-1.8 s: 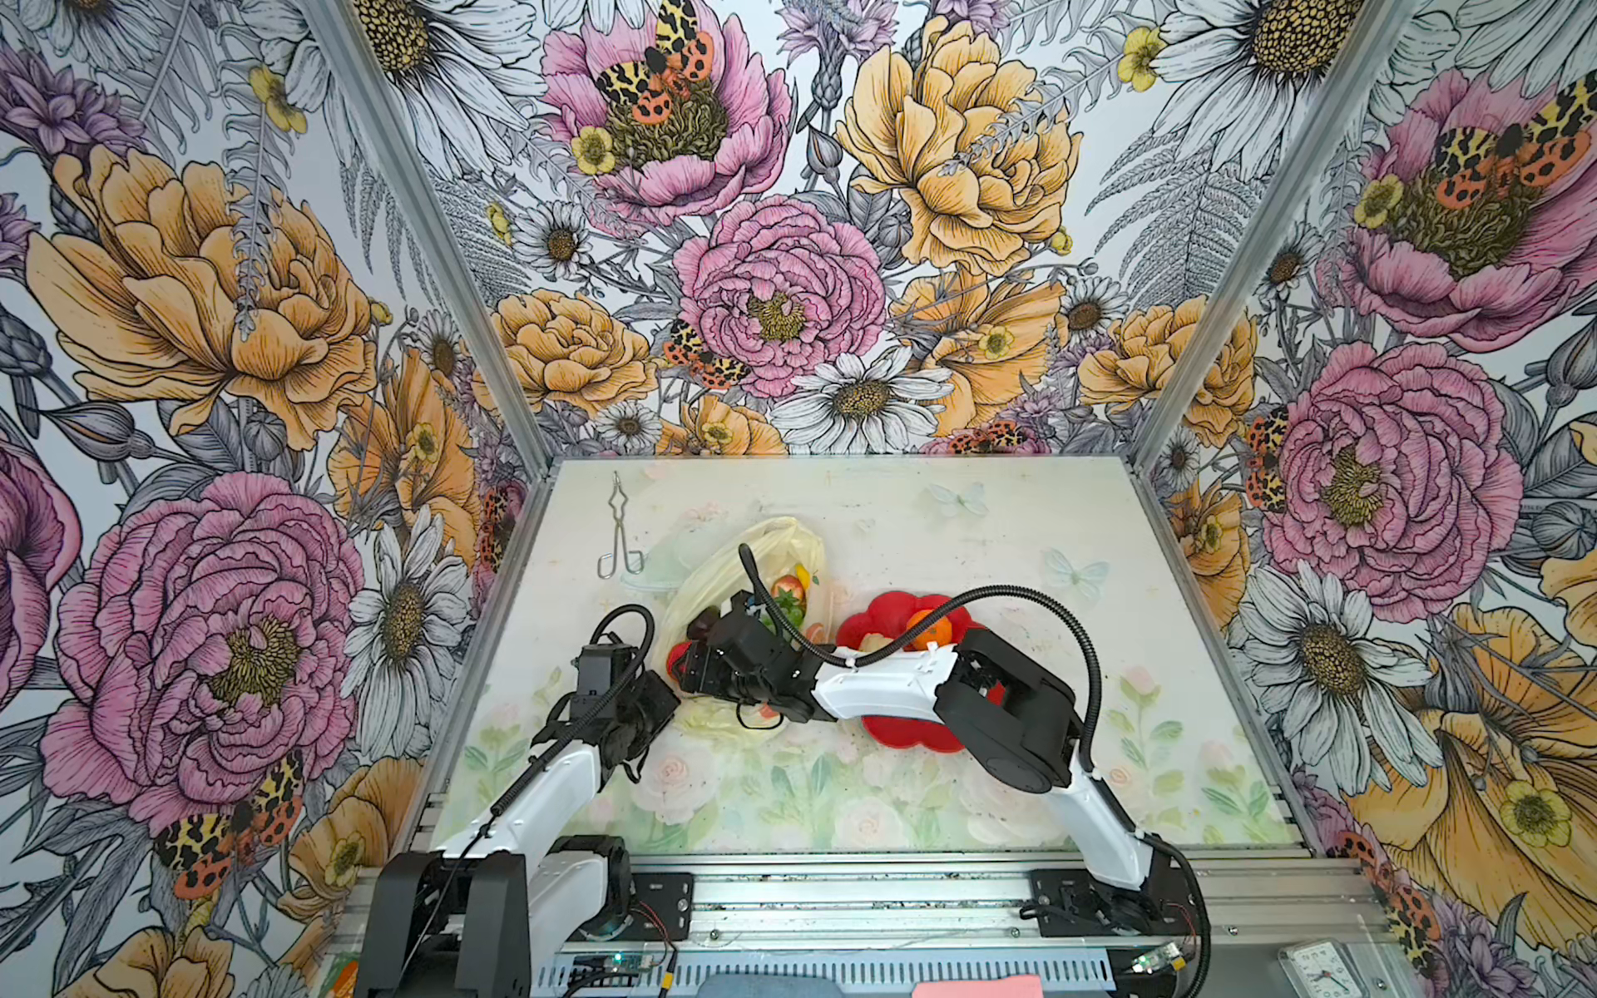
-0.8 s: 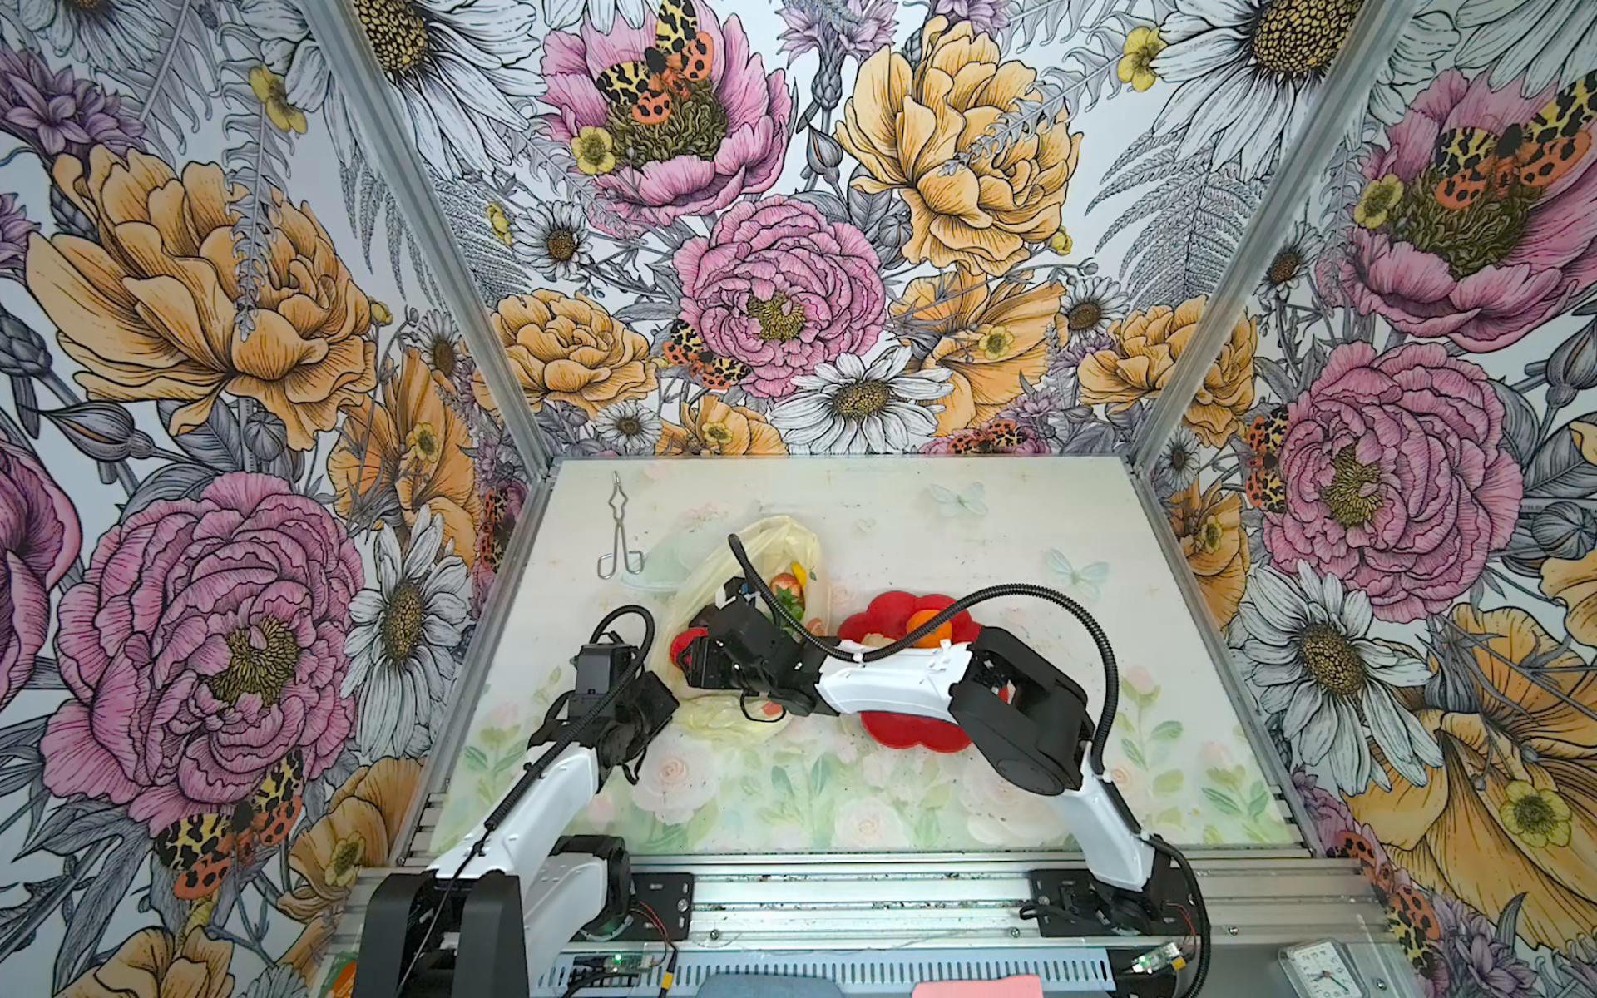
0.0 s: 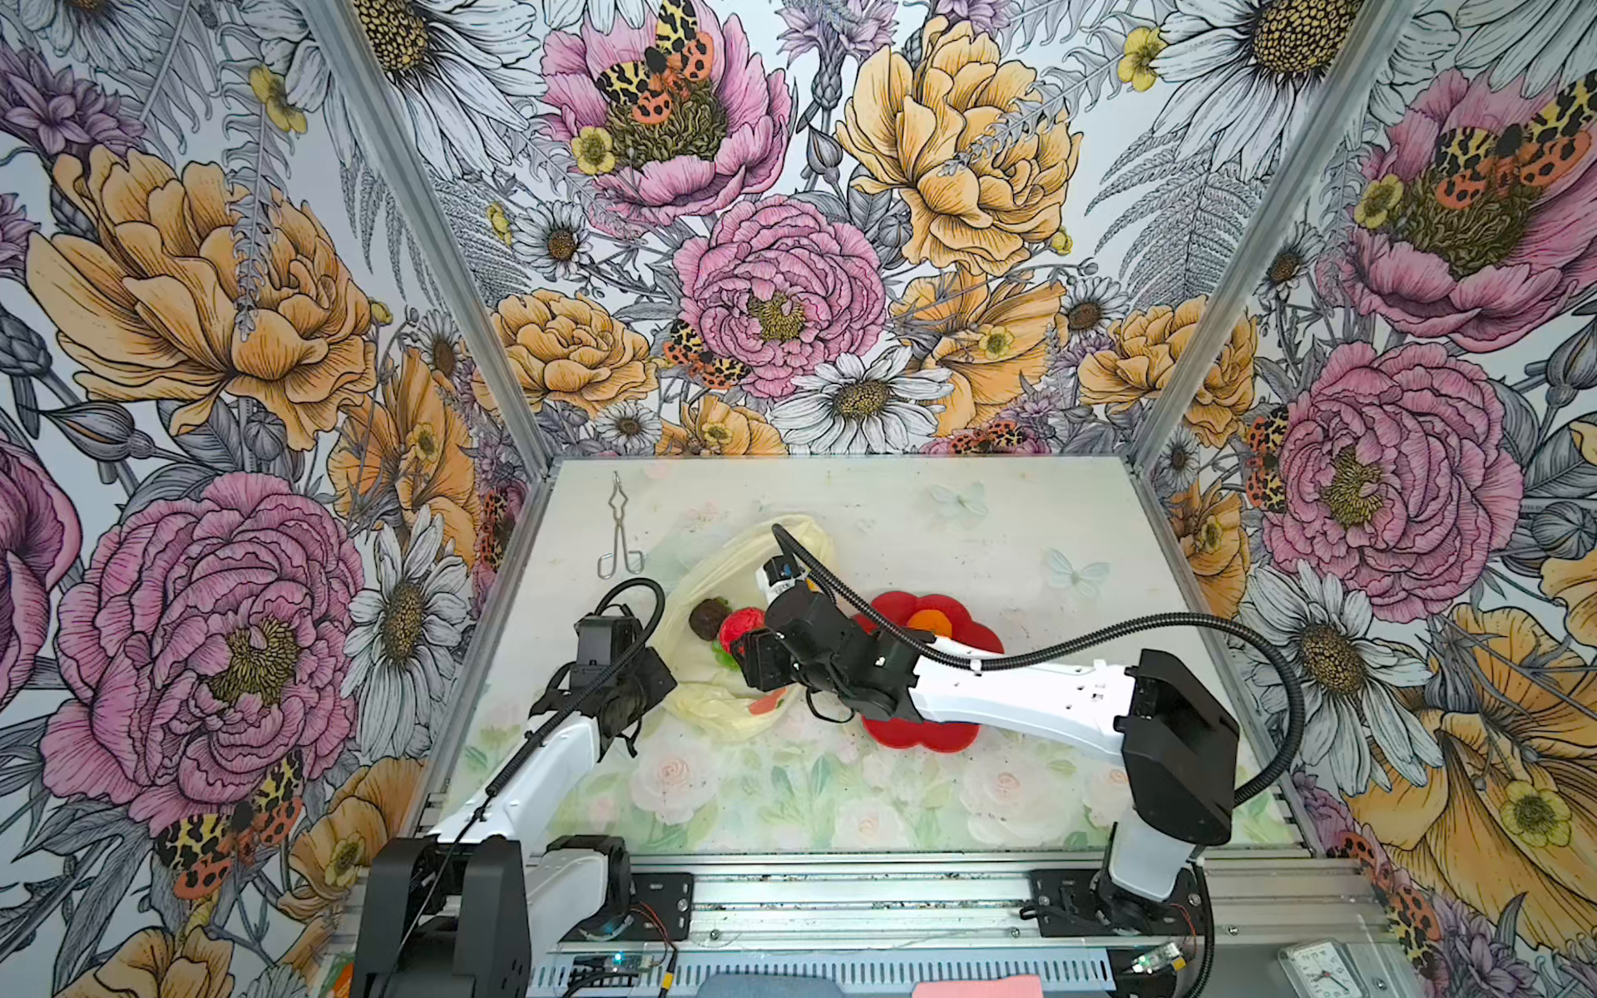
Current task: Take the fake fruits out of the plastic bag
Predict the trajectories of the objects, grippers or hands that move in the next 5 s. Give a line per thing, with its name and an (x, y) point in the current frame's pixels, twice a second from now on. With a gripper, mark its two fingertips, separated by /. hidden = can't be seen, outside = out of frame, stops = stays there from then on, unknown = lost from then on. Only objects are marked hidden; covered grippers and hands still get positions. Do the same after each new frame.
red apple: (744, 631) (850, 652) (879, 656) hidden hidden hidden hidden hidden (913, 686) stops
robot's right gripper: (734, 646)/(770, 637) (845, 677)/(883, 664) (888, 711)/(924, 698) (890, 721)/(926, 708) (895, 710)/(933, 697) (892, 705)/(940, 688) (892, 700)/(944, 683) (869, 647)/(920, 634) (749, 617)/(793, 601) (702, 615)/(742, 598) (690, 617)/(734, 594)

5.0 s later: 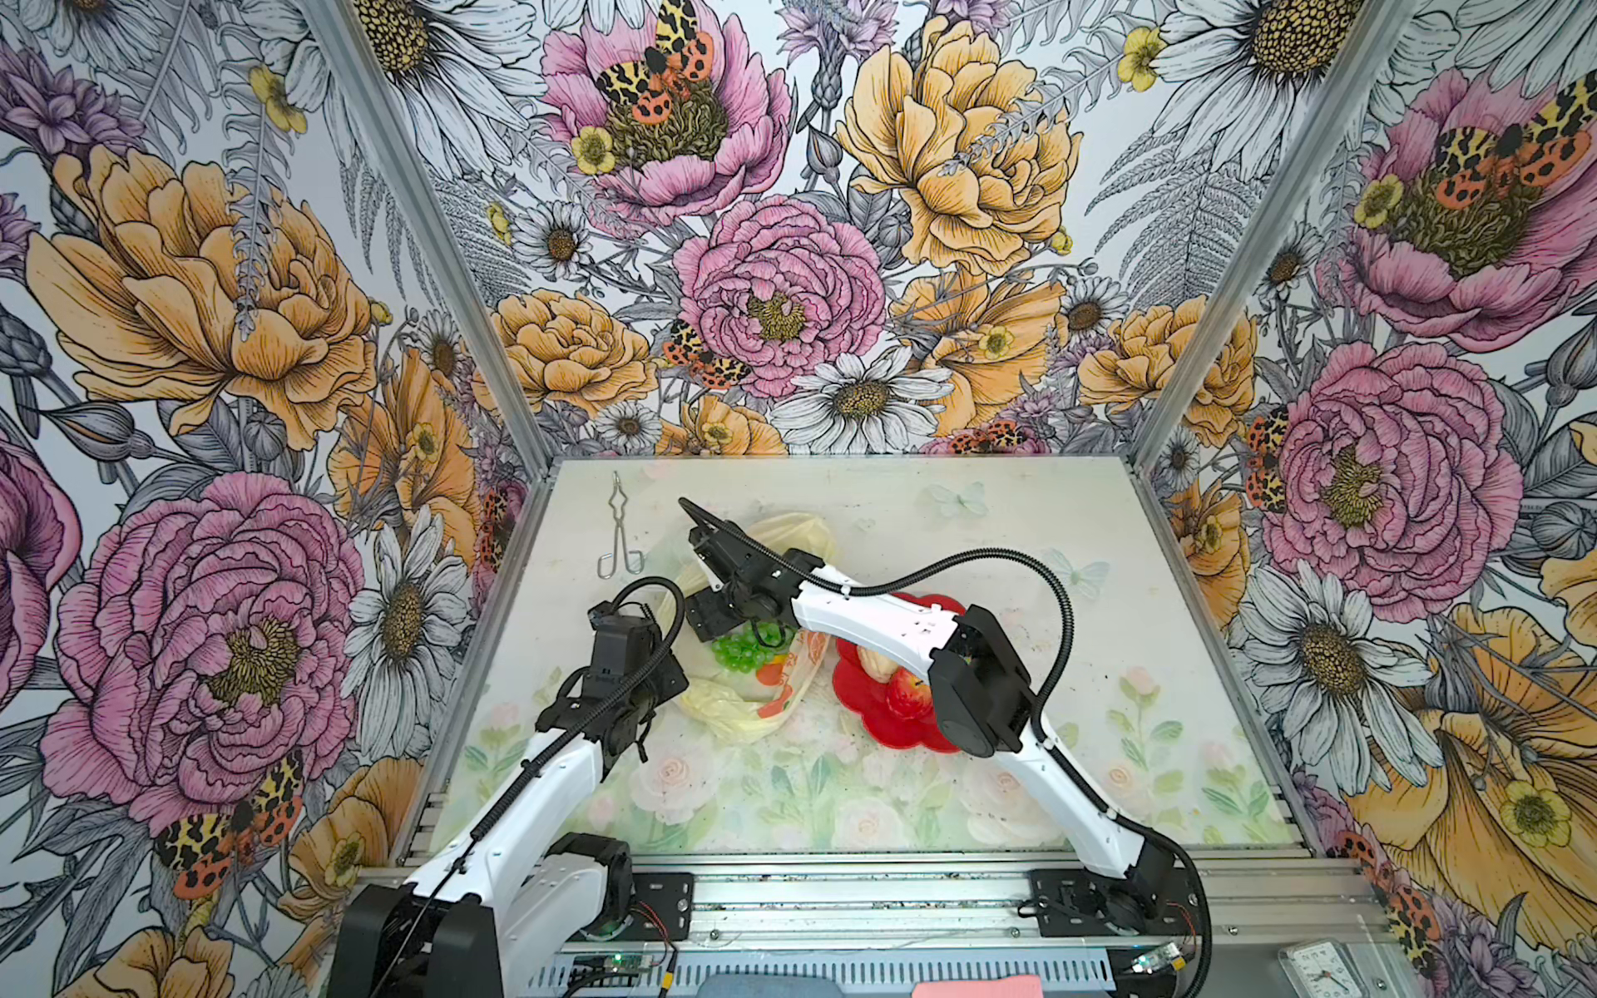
robot's right gripper: (690, 617)/(734, 594) (694, 621)/(732, 602) (696, 616)/(726, 601) (694, 610)/(725, 592) (736, 622)/(770, 600) (830, 662)/(863, 637) (853, 681)/(883, 654) (859, 685)/(886, 657) (859, 688)/(883, 657) (854, 691)/(884, 653) (847, 698)/(882, 654)

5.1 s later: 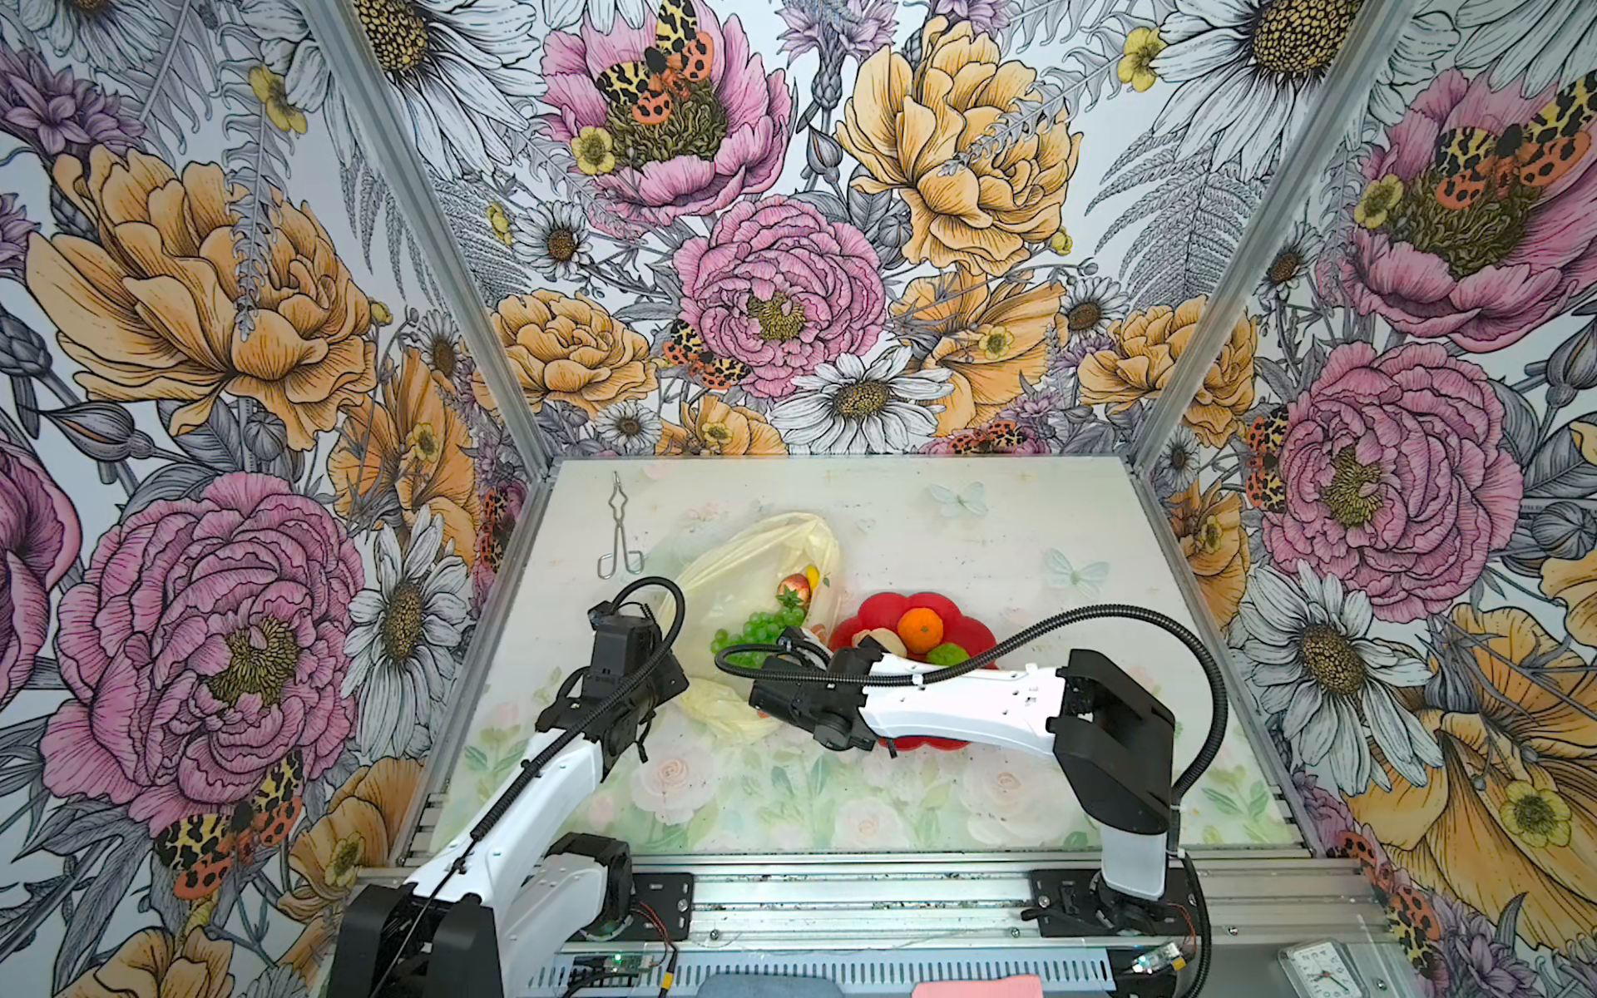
robot's left gripper: (664, 666)/(664, 666) (664, 666)/(664, 666) (693, 668)/(693, 668) stops
robot's right gripper: (844, 698)/(881, 653) (838, 687)/(881, 645) (776, 618)/(821, 594) (752, 600)/(794, 590) (766, 576)/(812, 577) (772, 591)/(813, 595) (778, 587)/(809, 589) (765, 592)/(798, 590) (747, 598)/(782, 590) (770, 624)/(804, 611) (821, 643)/(853, 630)

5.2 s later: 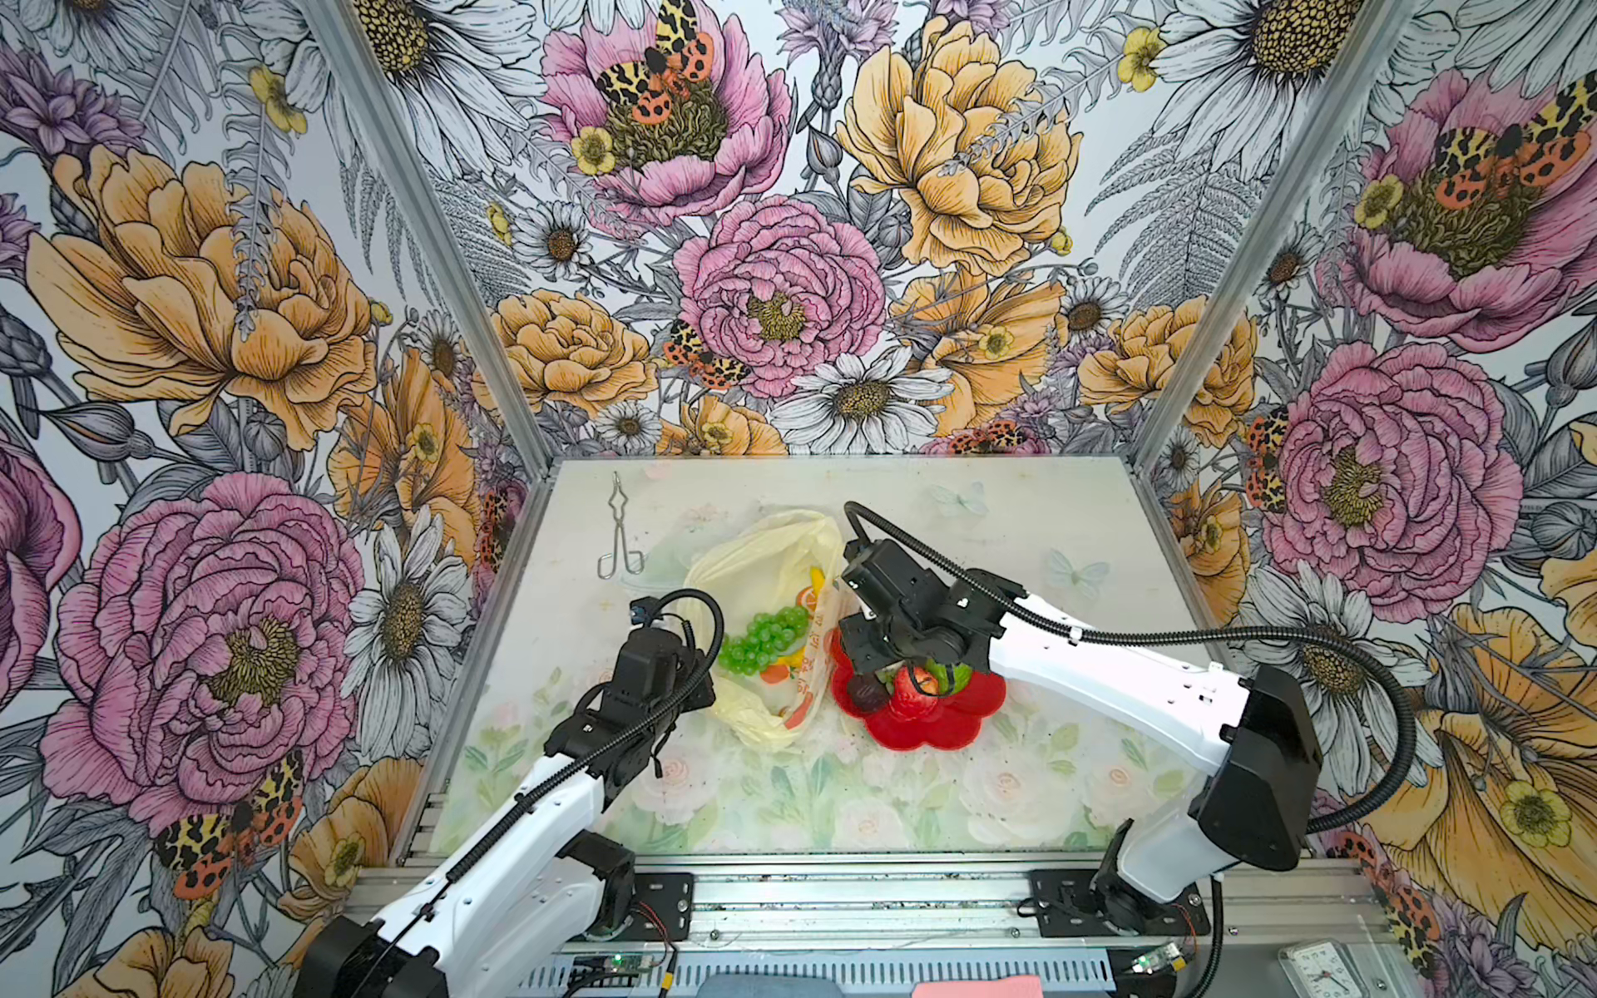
yellow banana: (801, 621) (801, 621) (801, 621) (801, 621) (801, 621) (801, 621) (801, 621) (801, 621) hidden hidden (779, 656)
pale yellow plastic bag: (764, 629) (764, 629) (764, 629) (764, 629) (764, 629) (764, 629) (764, 629) (764, 629) (760, 631) (751, 642) (741, 654)
robot's left gripper: (697, 660)/(697, 660) (697, 660)/(697, 660) (697, 660)/(697, 660) (697, 660)/(697, 660) (697, 660)/(697, 660) (697, 660)/(697, 660) (697, 660)/(697, 660) (697, 660)/(697, 660) (694, 662)/(695, 662) (623, 666)/(624, 666) (689, 681)/(689, 681)
robot's right gripper: (844, 643)/(877, 632) (895, 637)/(928, 629) (909, 647)/(941, 639) (906, 662)/(938, 653) (900, 662)/(941, 649) (907, 644)/(943, 634) (916, 646)/(940, 639) (913, 648)/(941, 639) (822, 613)/(851, 602) (752, 622)/(781, 614) (764, 607)/(791, 602)

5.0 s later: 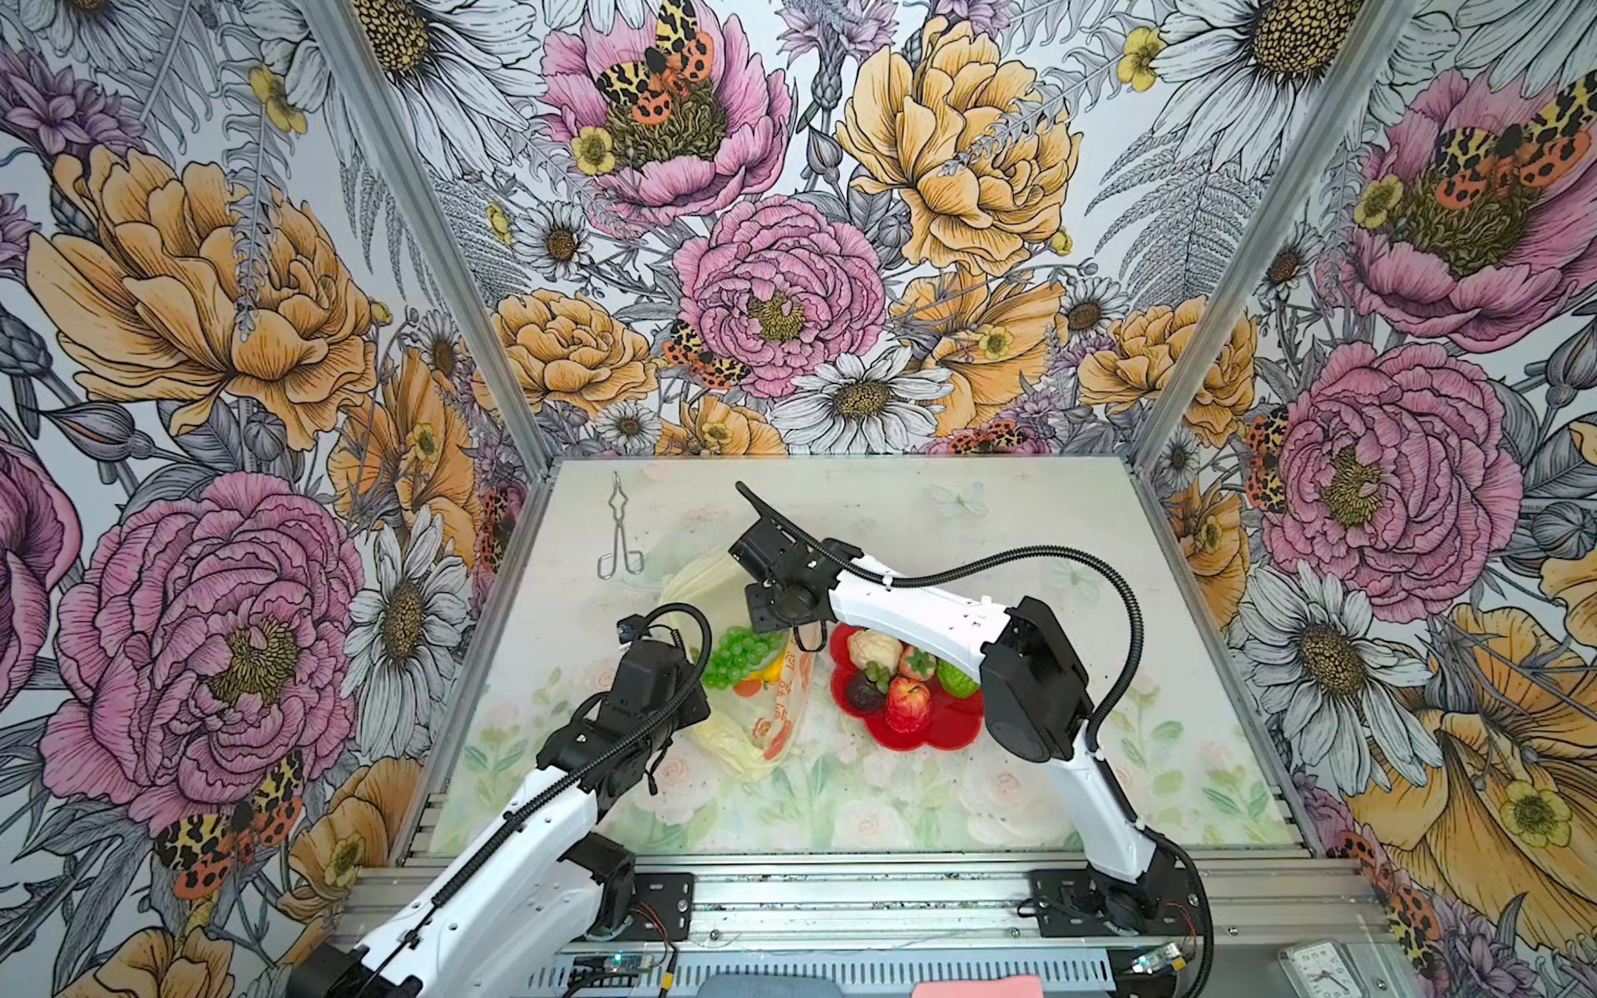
robot's right gripper: (760, 610)/(788, 604) (778, 611)/(804, 606) (755, 600)/(783, 593) (767, 597)/(794, 591) (785, 598)/(812, 592) (788, 606)/(807, 601) (779, 595)/(795, 591) (765, 602)/(782, 596) (784, 621)/(803, 613) (853, 622)/(874, 615) (913, 619)/(935, 614)

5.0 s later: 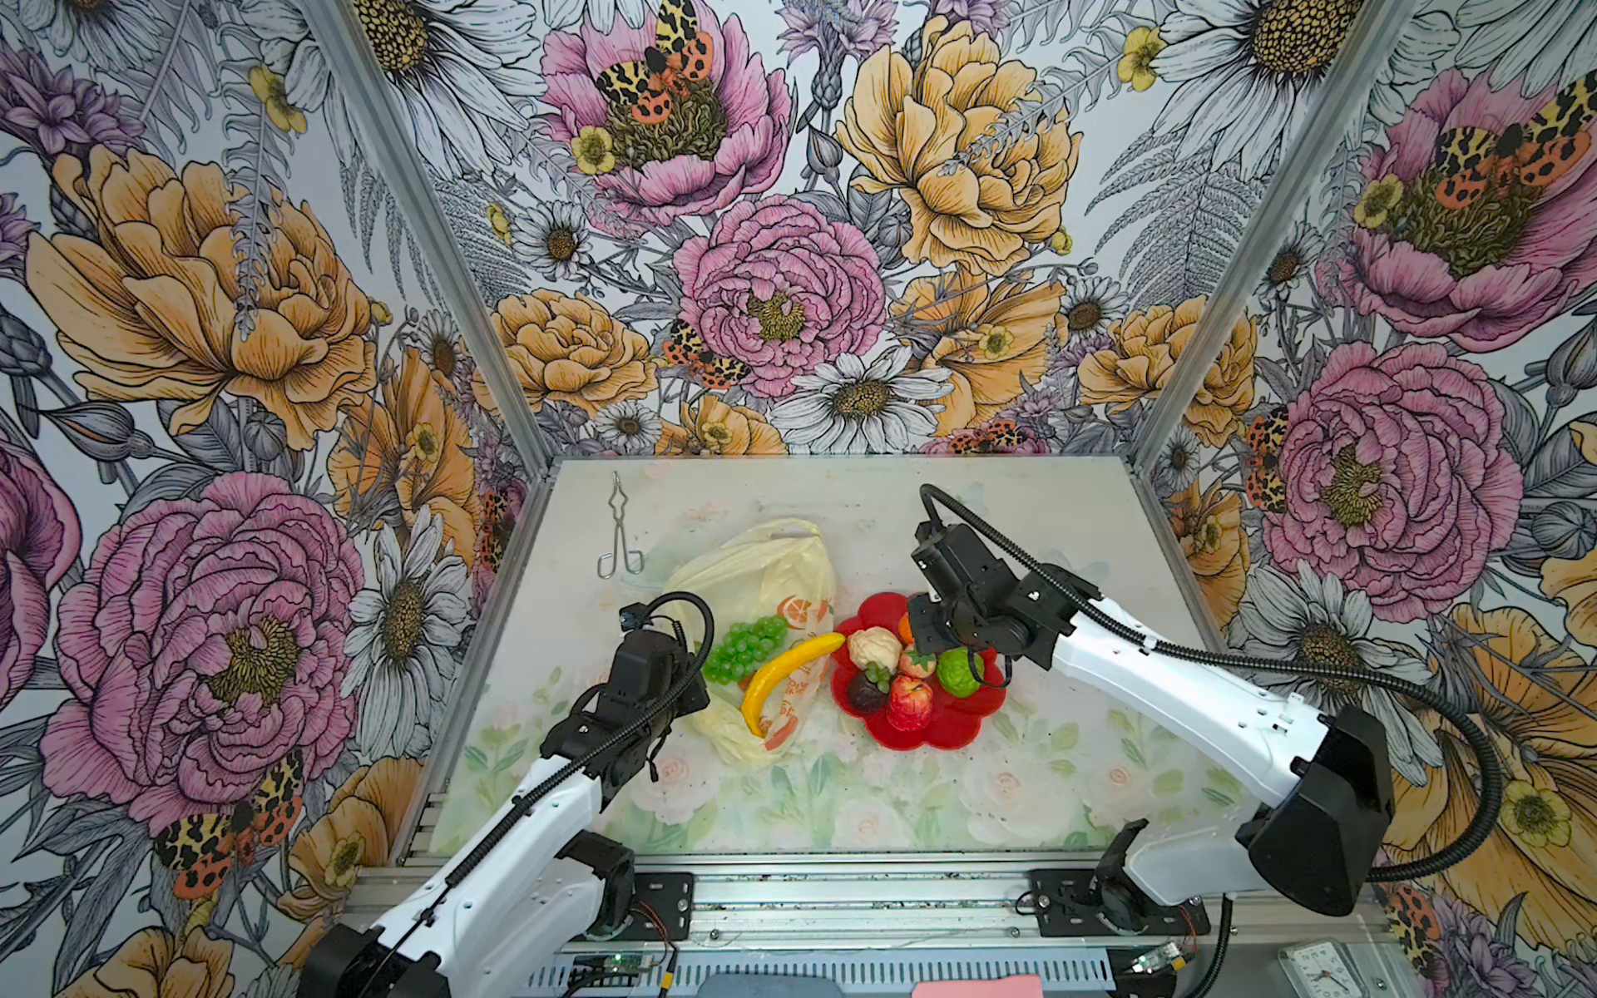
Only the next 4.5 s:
yellow banana: (781, 669) (779, 671) (778, 672) (770, 674) (766, 672) (767, 662) (804, 621) (874, 584) (922, 588) (918, 600)
robot's right gripper: (914, 620)/(936, 615) (824, 662)/(855, 658) (796, 652)/(832, 633) (799, 667)/(823, 629) (805, 673)/(812, 658) (820, 667)/(826, 654) (843, 638)/(852, 627) (938, 615)/(951, 608) (969, 637)/(984, 632) (962, 644)/(977, 640)

